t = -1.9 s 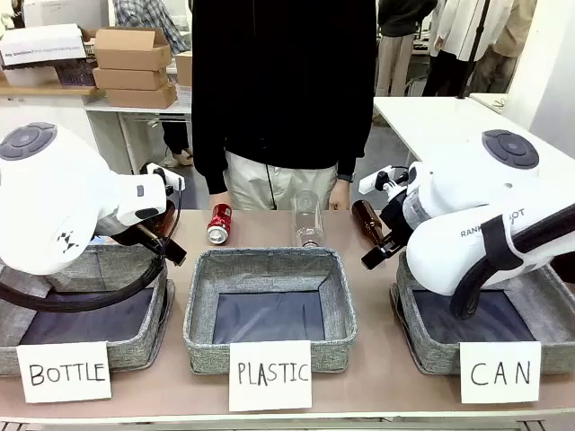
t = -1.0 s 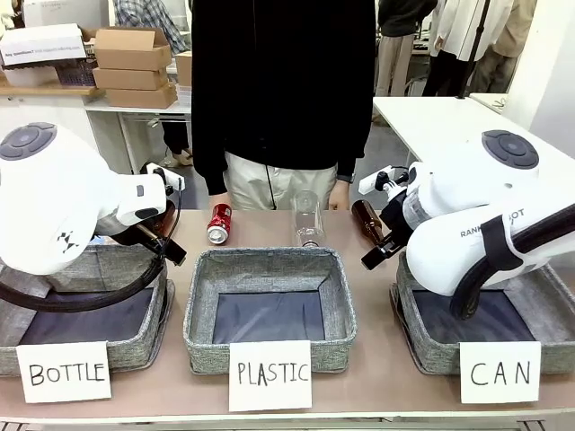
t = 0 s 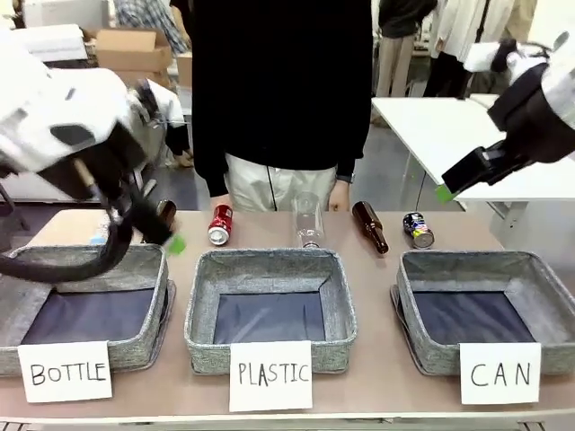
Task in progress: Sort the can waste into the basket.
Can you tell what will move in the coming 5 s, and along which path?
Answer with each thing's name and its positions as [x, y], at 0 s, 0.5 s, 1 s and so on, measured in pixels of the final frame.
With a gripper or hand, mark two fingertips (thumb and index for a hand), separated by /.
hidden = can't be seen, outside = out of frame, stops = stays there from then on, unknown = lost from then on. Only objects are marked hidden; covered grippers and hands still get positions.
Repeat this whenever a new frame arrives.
large clear plastic bottle: [307, 222] [307, 222] [307, 222] [304, 199] [290, 86] [282, 18] [265, 59] [262, 262] [268, 309] stops
hand on the left: [228, 215]/[220, 222] [227, 214]/[219, 221] [225, 214]/[217, 221] [225, 213]/[217, 220] [225, 213]/[217, 221] [224, 213]/[216, 221] [222, 212]/[214, 219] [220, 206]/[213, 215] [216, 205]/[209, 215] [214, 209]/[206, 218] [210, 208]/[201, 217]
hand on the right: [331, 209]/[338, 215] [327, 202]/[334, 209] [311, 186]/[322, 196] [285, 182]/[314, 192] [274, 80]/[308, 75] [266, 19]/[303, 3] [252, 72]/[288, 38] [249, 249]/[279, 260] [268, 231]/[288, 253] [308, 206]/[318, 215] [316, 206]/[323, 211]
robot's left gripper: [179, 245]/[154, 214] [180, 244]/[157, 217] [78, 93]/[92, 123] outside/[37, 98] outside/[41, 93] outside/[38, 93] outside/[38, 92] [33, 86]/[20, 116] [81, 151]/[56, 170] [155, 165]/[132, 178] [223, 192]/[198, 198]
robot's right gripper: [484, 179]/[440, 192] [447, 191]/[408, 193] [429, 176]/[421, 129] [448, 157]/[457, 95] [441, 165]/[447, 104] [444, 166]/[449, 106] [448, 190]/[428, 147] [450, 183]/[437, 135] stops

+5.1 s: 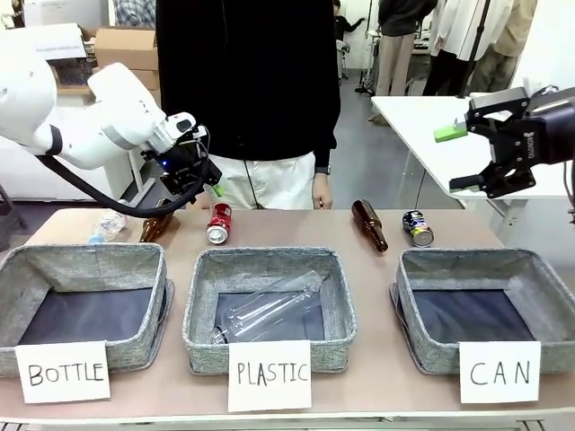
red soda can: [219, 224] [219, 224] [221, 225] [214, 224] [167, 195] [121, 166] [68, 161] [127, 179] [298, 214] [371, 226] [409, 223]
brown glass bottle: [369, 224] [369, 224] [369, 224] [369, 224] [332, 138] [294, 51] [281, 32] [283, 29] stops
hand on the left: [208, 207]/[200, 216] [208, 209]/[199, 218] outside outside outside [228, 211]/[220, 220] stops
hand on the right: [315, 207]/[323, 212] [314, 207]/[321, 214] [322, 208]/[333, 213] [355, 213]/[384, 220] [319, 137]/[344, 131] [283, 61]/[305, 42] [271, 43]/[290, 22] [272, 41]/[292, 18] stops
robot's left gripper: [223, 197]/[198, 203] [229, 213]/[203, 218] [232, 229]/[218, 231] [231, 227]/[217, 230] [222, 221]/[217, 222] [159, 179]/[155, 182] [85, 178]/[80, 180] [114, 187]/[110, 189] [320, 229]/[318, 228] [406, 272]/[403, 268] [393, 258]/[390, 255]
robot's right gripper: [449, 186]/[436, 138] [449, 186]/[436, 138] [449, 186]/[436, 138] [449, 186]/[436, 138] [449, 186]/[436, 138] [449, 186]/[436, 138] [449, 186]/[436, 138] [453, 184]/[440, 135] outside outside outside

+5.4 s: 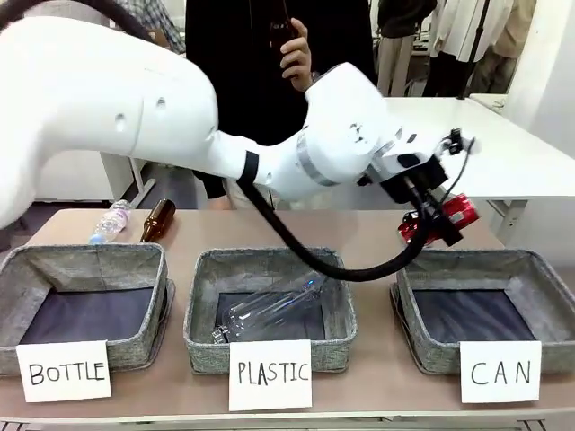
red soda can: [439, 221] [447, 224] [444, 272] [524, 339] [505, 328] stops
brown glass bottle: [283, 29] [284, 29] [285, 27] [285, 27] [284, 27] [280, 26] [270, 23] [260, 19] [234, 49] [149, 213] [101, 312]
hand on the left: [228, 213]/[220, 221] [228, 214]/[220, 222] [228, 213]/[220, 221] [228, 213]/[220, 221] [229, 210]/[222, 219] [237, 190]/[230, 199] [248, 127]/[239, 132] [260, 65]/[249, 66] [251, 49]/[235, 46] [166, 218]/[133, 214] [109, 296]/[67, 300]
hand on the right: [272, 41]/[292, 20] [273, 41]/[294, 19] [274, 40]/[295, 17] [274, 40]/[295, 17] [273, 40]/[293, 17] [274, 45]/[292, 25] [283, 72]/[293, 67] [292, 99]/[294, 108] [302, 130]/[298, 149] [314, 176]/[316, 186] [320, 205]/[326, 211]
robot's left gripper: [456, 244]/[453, 240] [472, 251]/[462, 236] [479, 247]/[465, 227] [477, 244]/[463, 225] [406, 203]/[381, 195] [283, 108]/[258, 138] [94, 126]/[98, 177] [102, 131]/[104, 180] stops
robot's right gripper: outside outside outside outside outside outside [455, 196]/[430, 123] [461, 194]/[436, 121] [462, 194]/[437, 122] [464, 193]/[427, 140] [503, 206]/[451, 189]

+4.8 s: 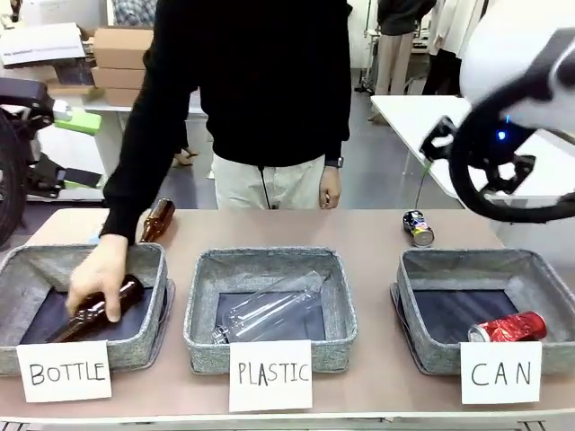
brown glass bottle: [97, 312] [106, 313] stops
brown glass bottle: [156, 223] [156, 223] [156, 223] [156, 223] [186, 181] [260, 77] [258, 21] [152, 157] [54, 302] [71, 315] [71, 315]
black and yellow soda can: [418, 229] [418, 229] [418, 229] [418, 229] [418, 229] [420, 230] [422, 230] [423, 230] [425, 230] [429, 223] [433, 197]
hand on the left: [114, 320]/[71, 315] [154, 253]/[125, 261] [220, 210]/[211, 217] [208, 203]/[198, 210] [216, 154]/[211, 164] [253, 71]/[262, 89] [244, 7]/[259, 22] [157, 145]/[140, 154] [77, 282]/[28, 287] [113, 242]/[73, 250] [223, 208]/[214, 216]
hand on the right: [322, 204]/[326, 209] [314, 206]/[321, 213] [306, 208]/[313, 215] [306, 208]/[313, 215] [308, 207]/[315, 215] [316, 207]/[322, 215] [316, 208]/[323, 216] [317, 207]/[324, 214] [317, 206]/[325, 212] [313, 206]/[320, 212] [305, 207]/[312, 215]
robot's right gripper: [471, 198]/[424, 171] [490, 200]/[439, 180] [474, 208]/[430, 201] [427, 223]/[392, 218] [426, 232]/[392, 225] [432, 241]/[397, 233] [427, 242]/[398, 236] [422, 246]/[416, 245] [423, 245]/[417, 244] [425, 239]/[425, 239] [416, 209]/[416, 209]

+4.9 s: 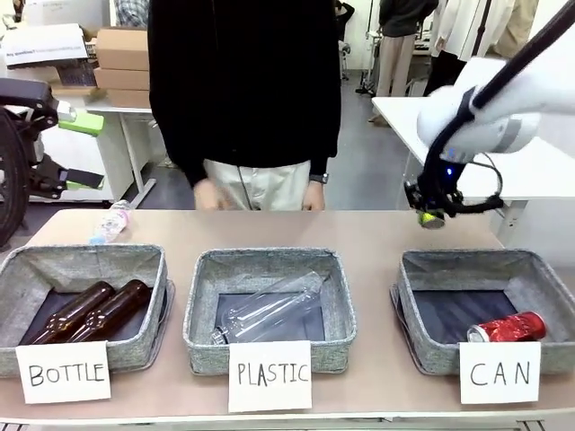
black and yellow soda can: [426, 207] [462, 174] [490, 214] [487, 239] [463, 314] [460, 330] stops
small water bottle with blue cap: [111, 224] [111, 224] [111, 224] [128, 213] [215, 161] [262, 43] [242, 113] [221, 278] [226, 303] stops
hand on the left: [226, 207]/[216, 215] [216, 213]/[207, 221] [199, 211]/[187, 217] [157, 189]/[135, 196] [222, 145]/[210, 164] [250, 33]/[264, 50] [242, 103]/[234, 116] [239, 236]/[203, 254] [239, 182]/[222, 201] [225, 205]/[216, 214] [217, 212]/[208, 220]
hand on the right: [305, 207]/[312, 215] [305, 208]/[313, 215] [306, 208]/[314, 215] [311, 208]/[318, 215] [315, 208]/[323, 215] [316, 208]/[324, 215] [320, 208]/[327, 214] [323, 207]/[330, 213] [323, 207]/[330, 213] [312, 206]/[318, 214] [311, 206]/[317, 213]
robot's right gripper: [419, 222]/[419, 222] [462, 186]/[462, 186] [485, 242]/[485, 242] [490, 246]/[483, 245] [506, 244]/[470, 236] [506, 244]/[469, 235] [491, 218]/[454, 197] [421, 162]/[418, 109] stops

